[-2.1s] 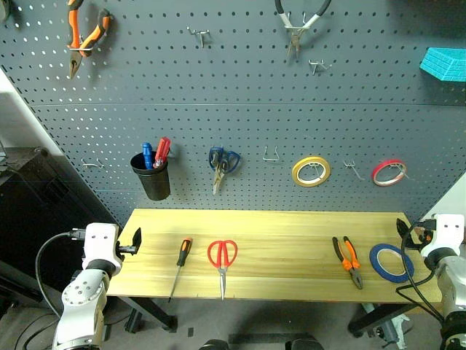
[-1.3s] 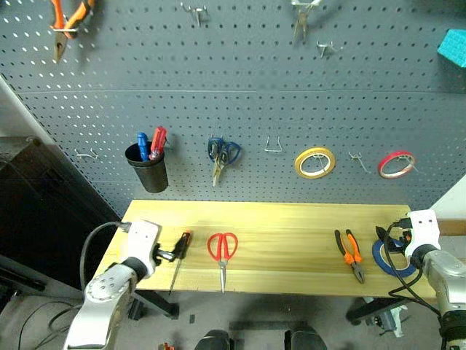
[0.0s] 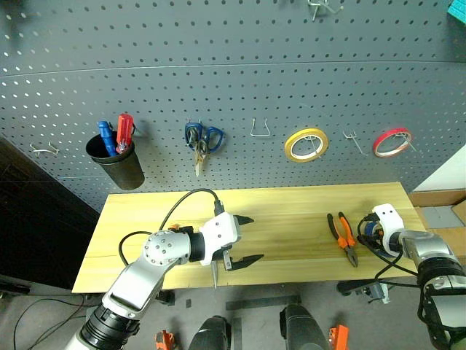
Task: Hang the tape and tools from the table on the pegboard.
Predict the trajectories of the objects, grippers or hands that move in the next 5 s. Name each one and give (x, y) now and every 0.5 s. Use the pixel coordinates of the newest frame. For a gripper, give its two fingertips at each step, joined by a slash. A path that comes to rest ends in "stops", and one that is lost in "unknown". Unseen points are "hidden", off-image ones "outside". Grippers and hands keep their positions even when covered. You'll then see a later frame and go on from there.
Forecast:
blue tape roll: (382, 238) (376, 213) (368, 182) (359, 162) (349, 150) (334, 151) (325, 147) (327, 149) stops
orange and black pliers: (344, 238) (343, 238) (342, 238) (342, 239) (342, 240) (334, 236) (332, 234) (319, 225) (292, 203) (238, 130) (214, 92)
black and orange screwdriver: (167, 253) (167, 253) (167, 252) (167, 253) (168, 254) (164, 254) (160, 257) stops
left gripper: (264, 255)/(254, 220) (266, 245)/(254, 211) (265, 228)/(250, 195) (261, 224)/(246, 192) (253, 230)/(240, 198) (244, 262)/(240, 227) (244, 264)/(240, 229) (241, 253)/(232, 221) (231, 233)/(214, 207) (201, 199)/(174, 183) (206, 191)/(178, 175)
right gripper: (363, 238)/(382, 228) (355, 218)/(366, 212) (343, 191)/(352, 187) (332, 184)/(346, 178) (321, 199)/(349, 188) (319, 230)/(347, 228) (324, 232)/(338, 230) (314, 229)/(325, 226) (288, 211)/(300, 206) (232, 143)/(249, 135) (210, 114)/(227, 106)

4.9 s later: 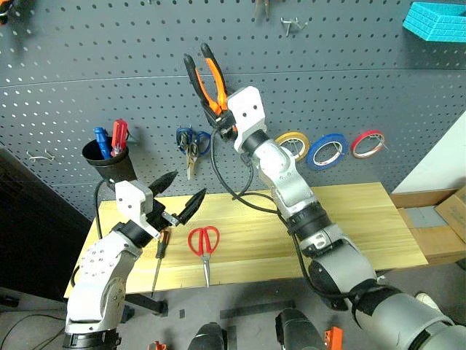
blue tape roll: (327, 152) (330, 151) (332, 150) (333, 148) (335, 147) (332, 147) stops
orange and black pliers: (210, 90) (227, 100) (244, 111) (255, 119) (257, 117) (255, 117) stops
red-handled scissors: (205, 251) (205, 250) (206, 249) (205, 248) (206, 245) (208, 243) (214, 234) (204, 204) (195, 180) (186, 156) (186, 152)
left gripper: (206, 188)/(178, 171) (207, 201)/(179, 187) (208, 214)/(180, 203) (205, 234)/(178, 225) (221, 249)/(191, 244) (216, 249)/(196, 247) (212, 242)/(204, 240) (201, 211)/(192, 209) (196, 201)/(173, 199) (191, 190)/(154, 188) (163, 243)/(130, 238)
right gripper: (206, 107)/(222, 100) (225, 140)/(244, 131) (243, 173)/(266, 162) (258, 211)/(278, 192) (254, 227)/(271, 203) (257, 228)/(273, 204) (254, 227)/(270, 202) (247, 215)/(264, 186) (243, 206)/(261, 175) (238, 196)/(258, 165) (233, 222)/(251, 195)

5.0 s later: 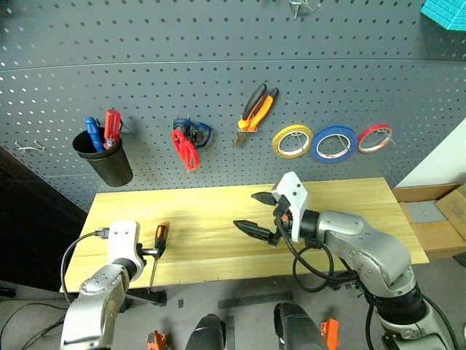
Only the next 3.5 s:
blue tape roll: (333, 144) (331, 143) (332, 141) (341, 145) (336, 155) (335, 157) (324, 155) (322, 156)
orange and black pliers: (254, 114) (252, 113) (252, 112) (262, 113) (262, 123) (262, 126) (251, 127) (249, 129)
red-handled scissors: (186, 152) (183, 151) (181, 149) (191, 148) (199, 156) (198, 160) (189, 162) (187, 161)
black and orange screwdriver: (158, 249) (155, 252) (155, 249) (143, 242) (89, 110) (85, 99) (98, 141) (117, 155)
left gripper: (163, 243)/(130, 238) (167, 239)/(144, 238) (159, 238)/(151, 238) (149, 229)/(138, 230) (95, 98)/(72, 101) (91, 83)/(71, 87) (103, 115)/(78, 117) (124, 126)/(85, 130)
right gripper: (233, 222)/(251, 195) (211, 236)/(229, 207) (208, 237)/(224, 206) (208, 235)/(218, 195) (212, 205)/(219, 166) (208, 190)/(222, 151) (212, 188)/(225, 151) (221, 181)/(239, 148)

